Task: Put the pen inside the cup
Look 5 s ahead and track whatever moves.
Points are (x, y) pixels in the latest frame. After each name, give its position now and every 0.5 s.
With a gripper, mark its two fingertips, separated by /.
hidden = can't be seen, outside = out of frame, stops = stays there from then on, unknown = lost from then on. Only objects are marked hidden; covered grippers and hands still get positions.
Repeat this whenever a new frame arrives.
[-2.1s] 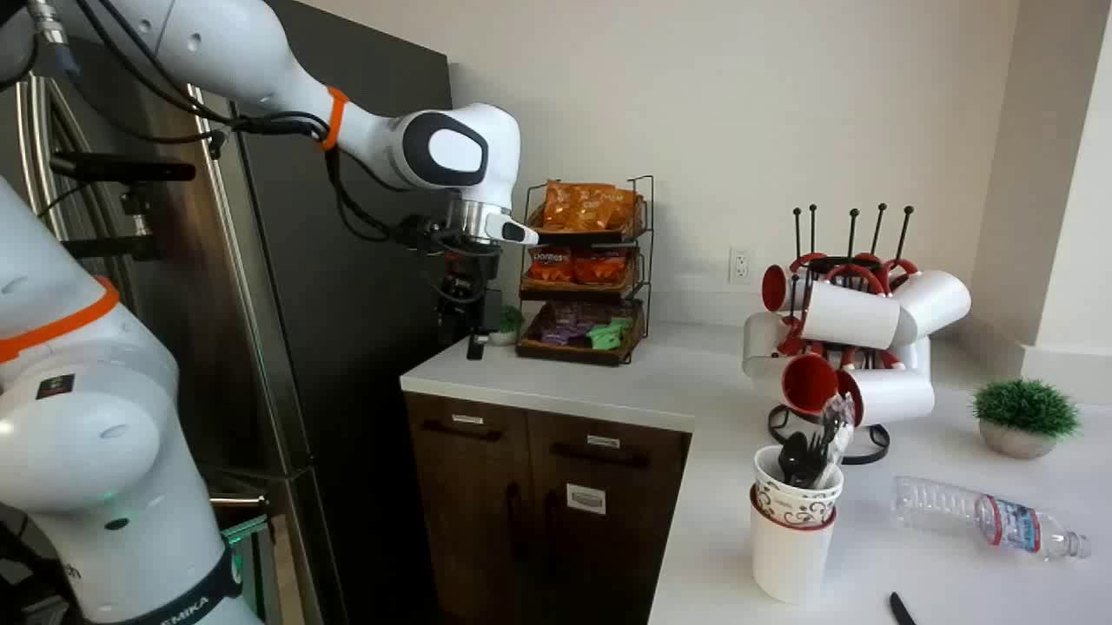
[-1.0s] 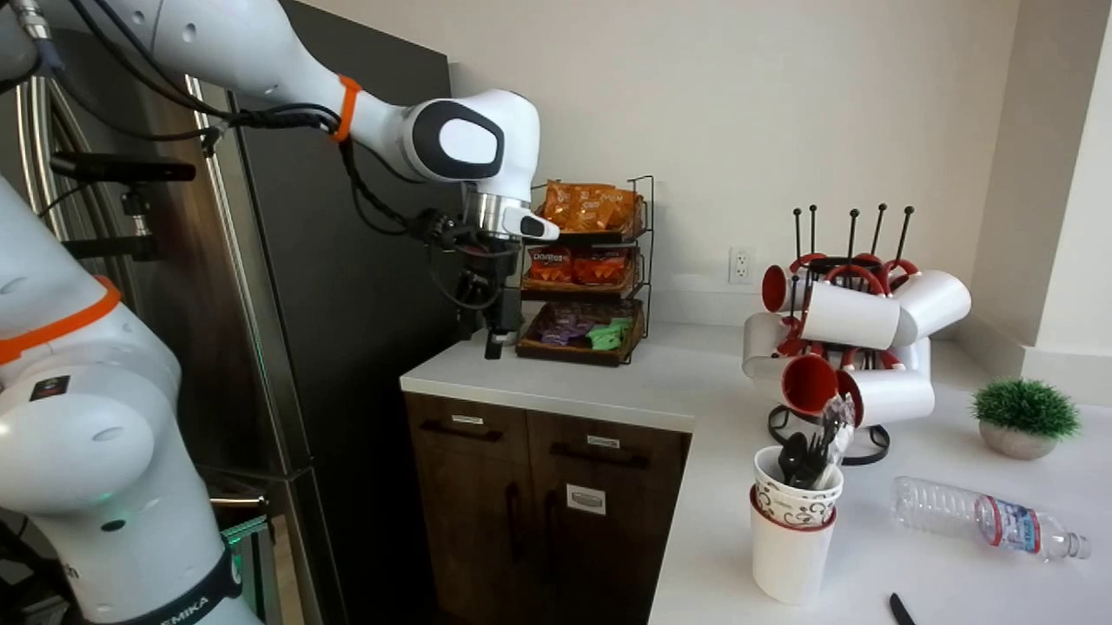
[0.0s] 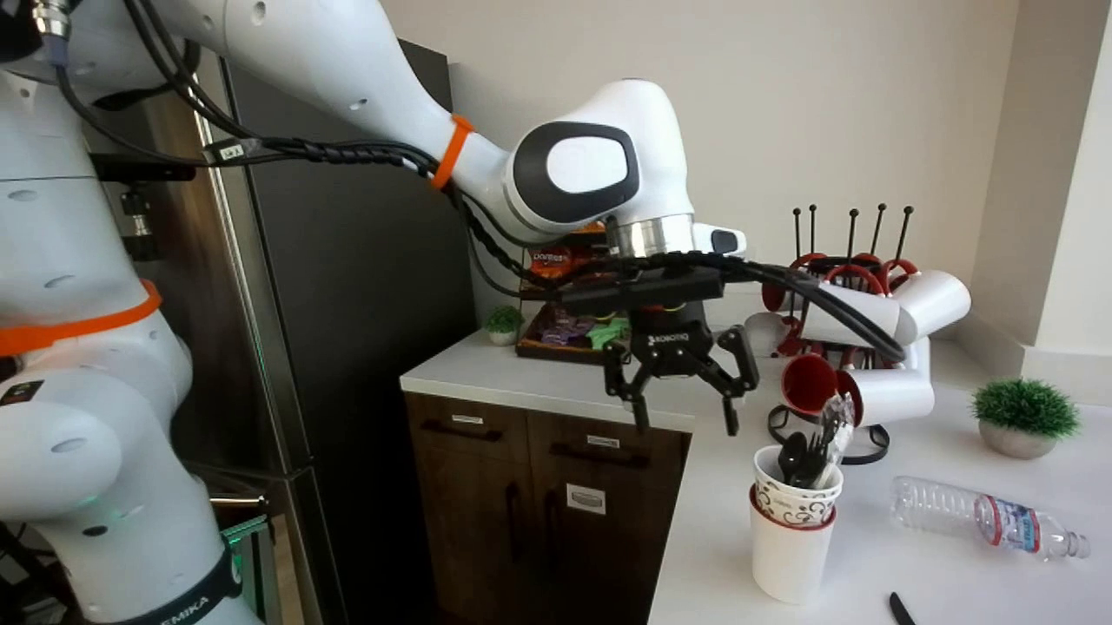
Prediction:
gripper: (730, 432)/(647, 433) (759, 442)/(674, 445) (816, 437)/(723, 451) (875, 505)/(773, 513) (919, 568)/(819, 579) (950, 608)/(847, 616) (952, 619)/(849, 623) outside outside outside outside

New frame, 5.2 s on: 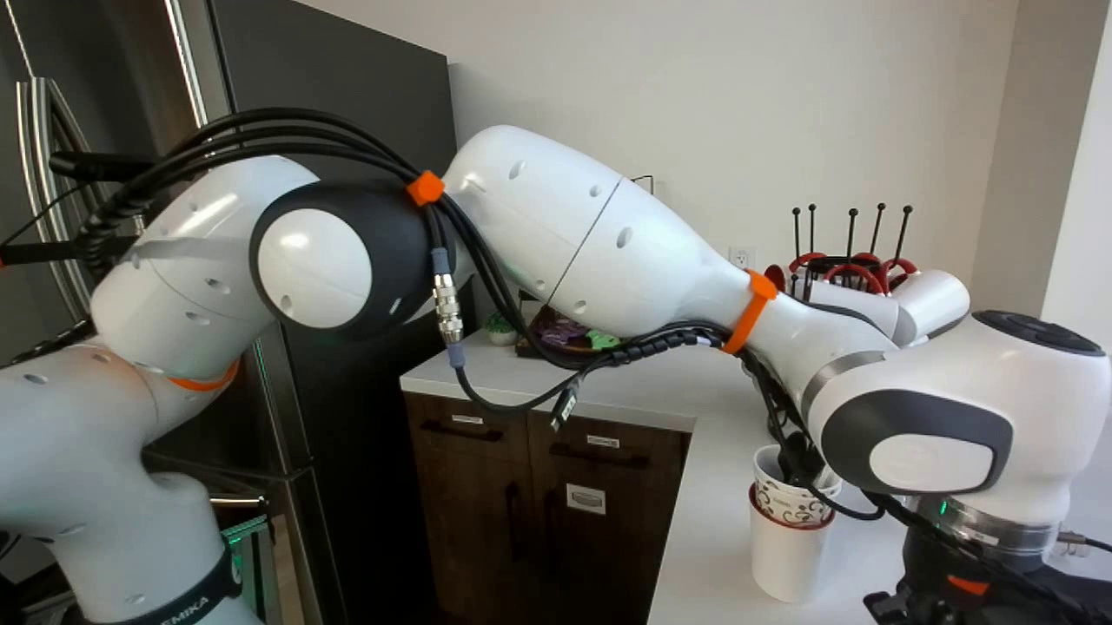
black pen: hidden hidden hidden (980, 512) hidden hidden (933, 378) (929, 368) (926, 371) hidden (849, 373)
gripper: outside outside outside (1030, 550)/(1011, 544) (975, 434)/(960, 428) (977, 384)/(962, 376) (958, 324)/(944, 318) (962, 332)/(948, 326) (933, 351)/(920, 345) (890, 376)/(879, 370) (829, 408)/(819, 401)

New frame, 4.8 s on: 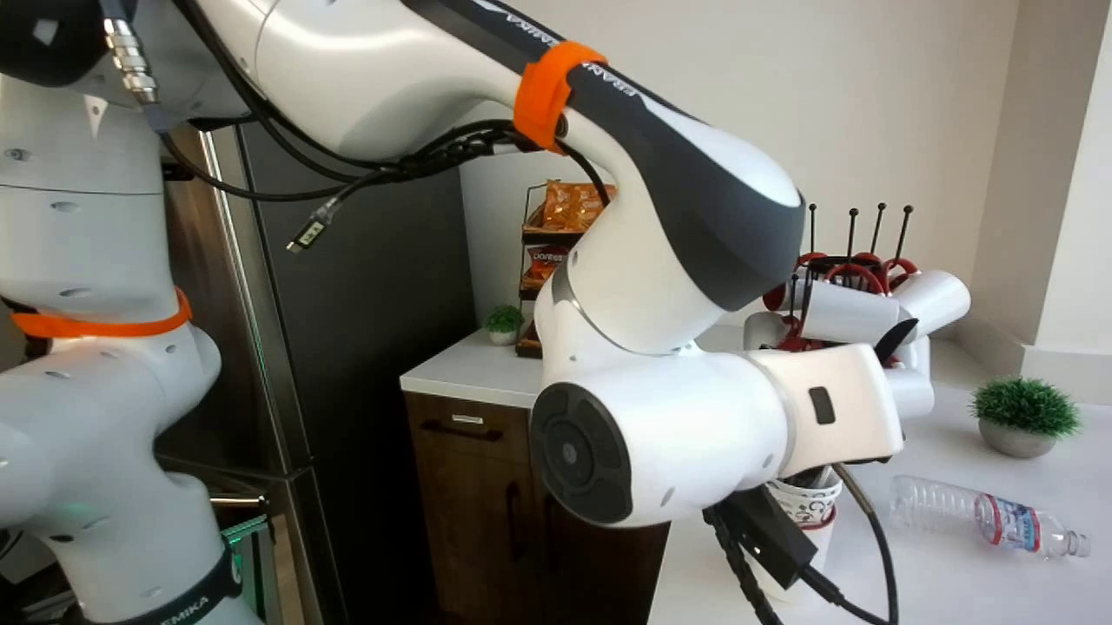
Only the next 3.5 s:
black pen: (874, 359) (819, 389) (806, 395) (811, 408) (816, 449) (801, 449) (796, 458) (795, 471)
gripper: (857, 395)/(846, 388) (804, 411)/(794, 405) (796, 416)/(786, 410) (800, 423)/(791, 417) (790, 447)/(759, 429) (819, 431)/(745, 395) (789, 381)/(714, 355) (752, 389)/(682, 365)

